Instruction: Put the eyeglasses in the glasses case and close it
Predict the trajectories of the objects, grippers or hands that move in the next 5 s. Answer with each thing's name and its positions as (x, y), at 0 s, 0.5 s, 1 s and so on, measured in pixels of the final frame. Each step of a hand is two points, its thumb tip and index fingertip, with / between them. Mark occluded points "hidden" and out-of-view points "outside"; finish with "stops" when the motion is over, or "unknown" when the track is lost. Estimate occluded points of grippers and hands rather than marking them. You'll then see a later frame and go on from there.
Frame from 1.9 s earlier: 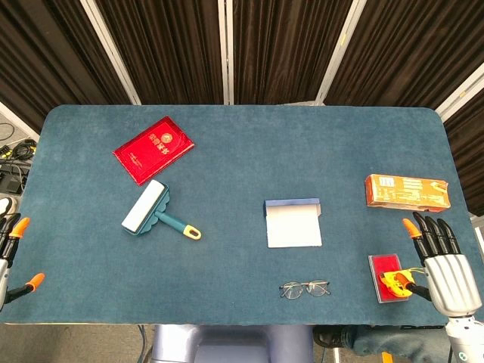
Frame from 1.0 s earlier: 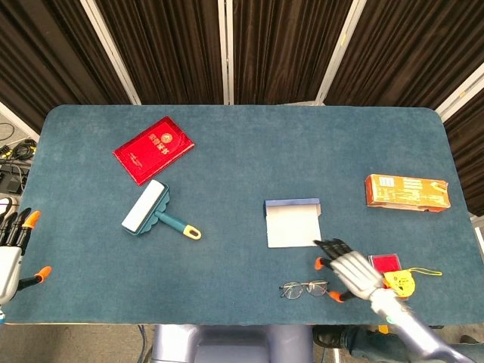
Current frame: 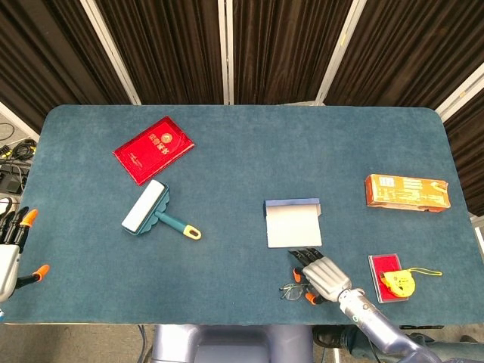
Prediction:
thin-framed eyeglasses: (305, 290) (309, 290) (311, 289) (309, 284) (302, 264) (294, 235) (293, 221) (295, 214) (296, 213) (296, 212) (296, 207)
right robot hand: (307, 294)/(298, 281) (311, 292)/(306, 284) (312, 289)/(310, 286) (310, 284)/(309, 281) (303, 264)/(301, 261) (294, 235)/(293, 232) (291, 220)/(291, 217) (297, 215)/(291, 200) (300, 221)/(287, 185) (300, 218)/(285, 177) (304, 213)/(291, 169)

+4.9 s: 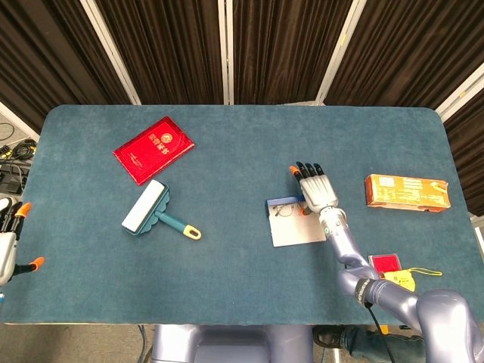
thin-framed eyeglasses: (296, 207) (296, 207) (296, 207) (296, 207) (296, 207) (295, 207) (294, 206) (294, 205) (292, 201) (290, 197) (289, 206)
blue glasses case: (296, 220) (296, 220) (296, 220) (296, 220) (296, 220) (296, 219) (295, 219) (294, 218) (292, 212) (291, 207) (289, 212)
right robot hand: (303, 211)/(291, 167) (306, 219)/(291, 175) (313, 247)/(292, 206) (307, 246)/(284, 206) (306, 244)/(284, 205) (306, 244)/(284, 205) (305, 243)/(287, 210) (304, 242)/(289, 212) (301, 235)/(289, 212) (298, 228)/(290, 212) (298, 229)/(292, 217)

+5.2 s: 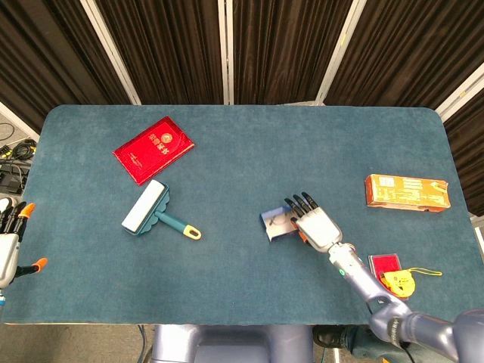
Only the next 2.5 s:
thin-framed eyeglasses: (288, 216) (290, 237) hidden hidden hidden hidden
blue glasses case: (287, 219) (290, 243) stops
right robot hand: (299, 232)/(293, 222) (302, 248)/(293, 240) (296, 244)/(285, 235) (301, 246)/(273, 208) (311, 258)/(280, 220) (305, 261)/(272, 226)

